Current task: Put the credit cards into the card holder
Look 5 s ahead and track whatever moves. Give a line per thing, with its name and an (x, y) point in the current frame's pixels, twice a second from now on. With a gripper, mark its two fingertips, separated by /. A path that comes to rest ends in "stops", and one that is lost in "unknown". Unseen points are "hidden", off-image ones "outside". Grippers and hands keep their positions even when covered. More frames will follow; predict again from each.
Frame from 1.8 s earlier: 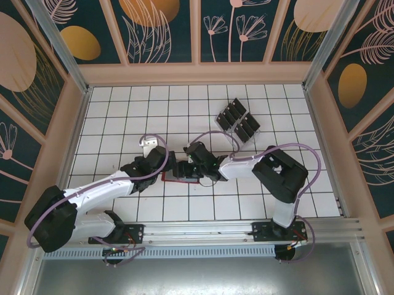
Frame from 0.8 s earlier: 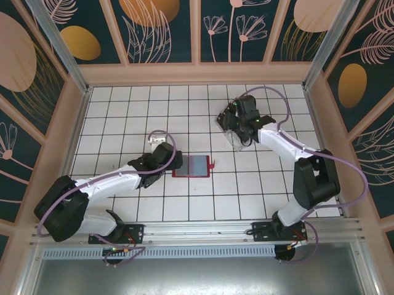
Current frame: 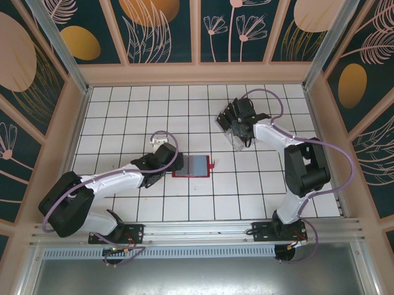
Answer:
black credit card: (242, 133) (241, 133) (240, 133) (239, 133) (237, 128) (214, 137) (197, 156) (196, 163) (200, 165) stops
robot's right gripper: (238, 129)/(246, 128) (235, 132)/(242, 131) (238, 129)/(242, 129) (239, 131)/(240, 130) (238, 126)/(238, 126) (214, 123)/(214, 123) (197, 159)/(197, 159) (197, 159)/(197, 159) (203, 161)/(203, 161) stops

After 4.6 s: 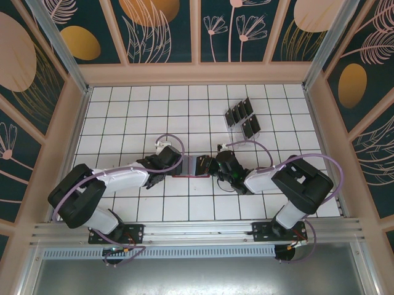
black credit card: (201, 165) (200, 165) (199, 164) (197, 163) (194, 162) (192, 162) (191, 162) (191, 161) (191, 161) (192, 163) (192, 165)
robot's right gripper: (204, 162)/(204, 162) (204, 162)/(204, 162) (202, 160)/(202, 160) (198, 156)/(198, 156) (197, 157)/(197, 157) (196, 158)/(196, 158) (195, 159)/(195, 159) (198, 159)/(198, 159) (196, 157)/(196, 157) (195, 159)/(195, 159) (196, 162)/(196, 162)

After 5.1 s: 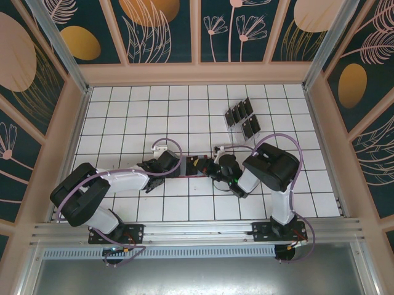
black credit card: (192, 165) (190, 165) (189, 164) (188, 164) (186, 164) (183, 165) stops
robot's left gripper: (153, 165)/(174, 165) (152, 165)/(173, 165) (152, 165)/(173, 165) (149, 160)/(171, 158) (149, 165)/(170, 163) (146, 167)/(167, 164) (145, 163)/(166, 159) (143, 168)/(164, 165) stops
robot's right gripper: (196, 162)/(196, 162) (193, 161)/(193, 161) (191, 160)/(192, 161) (186, 154)/(193, 157) (184, 155)/(192, 157) (178, 159)/(187, 159) (178, 160)/(189, 160) stops

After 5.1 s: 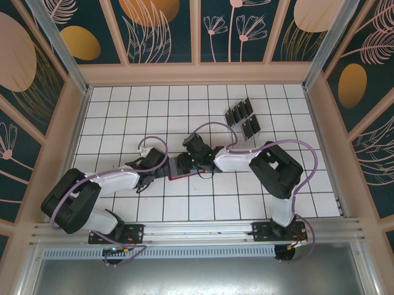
robot's left gripper: (143, 170)/(163, 166) (143, 170)/(163, 166) (143, 169)/(163, 166) (143, 169)/(163, 166) (143, 169)/(164, 166) (143, 169)/(164, 166) (143, 169)/(164, 166) (143, 169)/(164, 166) (143, 169)/(164, 165) (143, 164)/(163, 159) (147, 162)/(167, 158)
robot's right gripper: (180, 162)/(188, 162) (174, 165)/(182, 164) (179, 165)/(189, 164) (186, 159)/(196, 159) (183, 161)/(190, 162) (184, 164)/(190, 164) (181, 165)/(187, 165) (176, 166)/(182, 166) (174, 165)/(183, 165) (187, 150)/(196, 150) (187, 155)/(196, 155)

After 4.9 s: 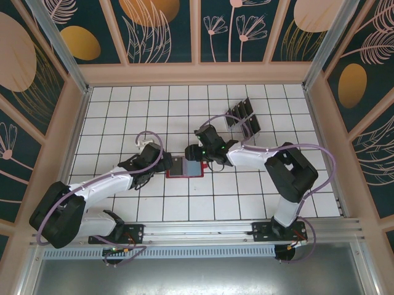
robot's left gripper: (146, 162)/(166, 158) (150, 162)/(170, 158) (155, 165)/(175, 164) (159, 167)/(180, 167) (163, 168)/(183, 169) (162, 169)/(182, 169) (161, 169)/(182, 169) (161, 169)/(182, 169) (161, 169)/(182, 169) (161, 168)/(181, 169) (149, 163)/(170, 159)
robot's right gripper: (188, 154)/(197, 153) (187, 159)/(195, 159) (182, 159)/(190, 159) (181, 158)/(189, 160) (180, 159)/(188, 160) (180, 159)/(188, 161) (183, 158)/(191, 160) (186, 159)/(194, 161) (186, 160)/(194, 162) (184, 159)/(191, 162) (176, 157)/(184, 159)

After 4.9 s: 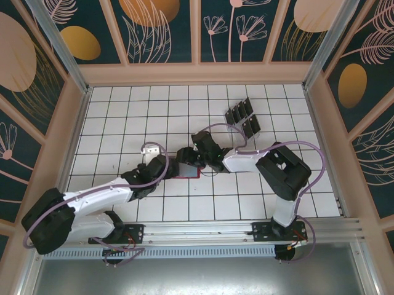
robot's left gripper: (151, 164)/(173, 161) (145, 161)/(166, 155) (146, 159)/(167, 153) (146, 158)/(167, 155) (146, 158)/(167, 155) stops
robot's right gripper: (178, 157)/(186, 159) (166, 158)/(174, 160) (172, 150)/(180, 152) (217, 119)/(225, 122) (231, 114)/(238, 114) (246, 117)/(252, 118) (247, 123)/(253, 123) (247, 125)/(253, 126) (246, 126)/(251, 126) (246, 127)/(250, 127) (246, 127)/(246, 127)

